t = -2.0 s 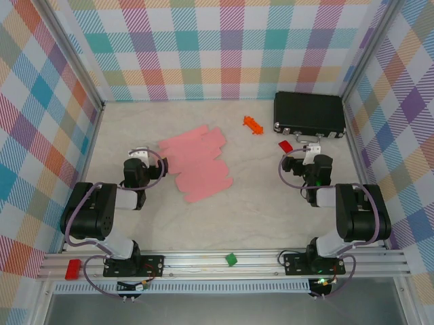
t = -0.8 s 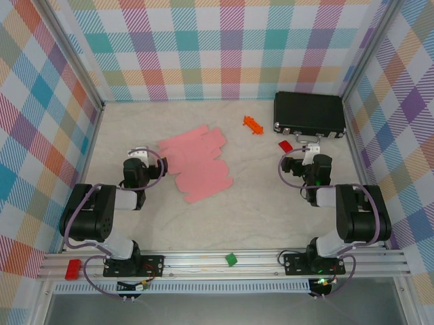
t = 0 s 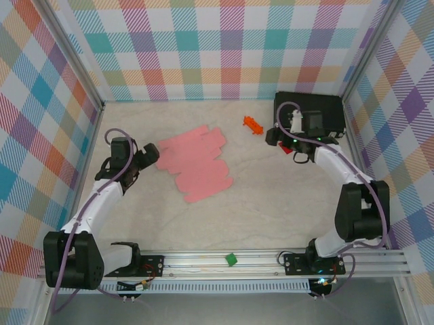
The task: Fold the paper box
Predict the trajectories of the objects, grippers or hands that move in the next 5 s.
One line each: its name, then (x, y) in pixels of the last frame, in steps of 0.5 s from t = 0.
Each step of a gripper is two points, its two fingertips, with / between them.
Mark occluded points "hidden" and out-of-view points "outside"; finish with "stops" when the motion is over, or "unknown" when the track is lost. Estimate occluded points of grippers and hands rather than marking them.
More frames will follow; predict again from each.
pink paper box: (196, 162) (196, 162) (198, 163) (203, 165) (206, 186) stops
robot's left gripper: (131, 163)/(151, 151) (174, 164)/(180, 161) (193, 167)/(193, 167) (203, 175)/(203, 175) (209, 195)/(209, 195) (191, 163)/(197, 161) (165, 163)/(176, 158) (167, 164)/(178, 159) (173, 163)/(181, 160) (185, 158)/(190, 156) (182, 157)/(189, 155)
robot's right gripper: (269, 137)/(289, 140) (225, 153)/(236, 152) (219, 166)/(221, 166) (225, 182)/(227, 182) (236, 198)/(239, 198) (222, 174)/(225, 174) (219, 182)/(220, 183) stops

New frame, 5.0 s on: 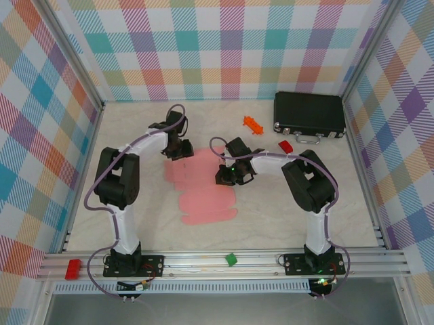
robot's left gripper: (182, 157)/(189, 155) (169, 168)/(179, 166) (187, 176)/(187, 176) (188, 185)/(188, 185) (188, 185)/(188, 185) (188, 184)/(188, 184) (188, 182)/(188, 182) (188, 182)/(188, 182) (187, 175)/(188, 175) (166, 179)/(175, 177) (168, 184)/(181, 180)
robot's right gripper: (217, 184)/(218, 184) (216, 182)/(218, 183) (215, 160)/(219, 160) (224, 142)/(232, 144) (222, 146)/(228, 147) (218, 145)/(224, 145) (210, 147)/(215, 147) (211, 150)/(217, 149) (222, 135)/(230, 135) (220, 164)/(226, 163) (213, 176)/(217, 176)

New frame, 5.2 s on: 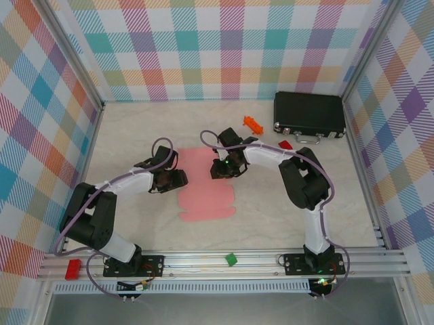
robot's left gripper: (170, 185)/(182, 181) (177, 184)/(184, 182) (185, 179)/(190, 177) (184, 179)/(190, 178) (186, 170)/(189, 170) (196, 181)/(196, 181) (197, 182)/(197, 182) (196, 182)/(197, 182) (197, 181)/(197, 181) (197, 175)/(197, 175) (195, 166)/(196, 166)
robot's right gripper: (213, 178)/(216, 178) (213, 181)/(217, 181) (213, 181)/(216, 181) (213, 181)/(217, 181) (221, 169)/(226, 168) (229, 176)/(237, 176) (227, 178)/(234, 178) (221, 178)/(227, 178) (216, 177)/(222, 178) (228, 163)/(235, 164) (232, 137)/(240, 138)

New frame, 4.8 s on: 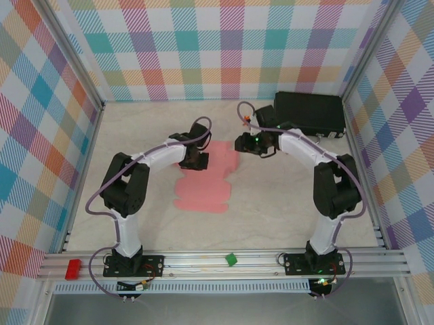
robot's left gripper: (198, 167)/(199, 167) (190, 188)/(190, 188) (188, 197)/(188, 197) stops
robot's right gripper: (236, 149)/(244, 150) (228, 136)/(235, 136) (228, 142)/(233, 142) (233, 153)/(236, 153) (238, 159)/(244, 158) (235, 136)/(243, 133) (229, 144)/(236, 141) (226, 152)/(232, 149) (226, 153)/(231, 150) stops

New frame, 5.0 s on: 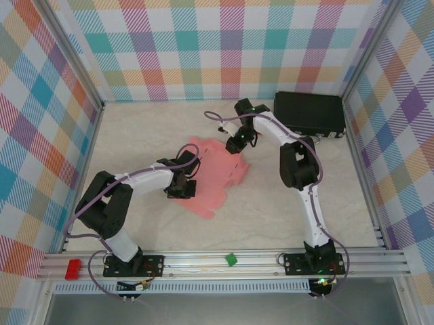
pink paper box: (207, 175) (214, 164) (215, 156) (215, 154) (215, 154) (214, 154) (212, 155) (212, 156) (208, 159) (204, 162) (201, 164)
robot's left gripper: (186, 196)/(186, 196) (195, 186)/(195, 186) (204, 174)/(204, 174) (206, 171)/(206, 171) (207, 171)/(207, 171) (206, 172)/(206, 172) (195, 178)/(202, 176) (161, 166)/(170, 161) (144, 155)/(152, 149) (153, 145)/(160, 140) (166, 148)/(171, 145)
robot's right gripper: (228, 152)/(229, 152) (229, 141)/(230, 140) (223, 135)/(223, 134) (221, 135)/(222, 133) (221, 133)/(222, 131) (220, 133)/(220, 131) (219, 133)/(220, 131) (220, 134)/(220, 132) (214, 138)/(214, 136) (208, 141)/(208, 139) (207, 141)/(207, 139)

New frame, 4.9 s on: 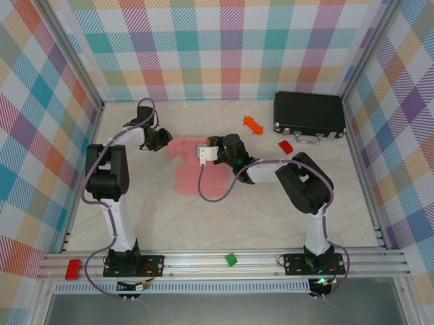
robot's left gripper: (164, 145)/(169, 142) (169, 148)/(173, 146) (173, 154)/(177, 152) (175, 158)/(179, 156) (180, 159)/(184, 157) (183, 157)/(187, 156) (183, 153)/(188, 153) (178, 151)/(184, 151) (181, 150)/(186, 150) stops

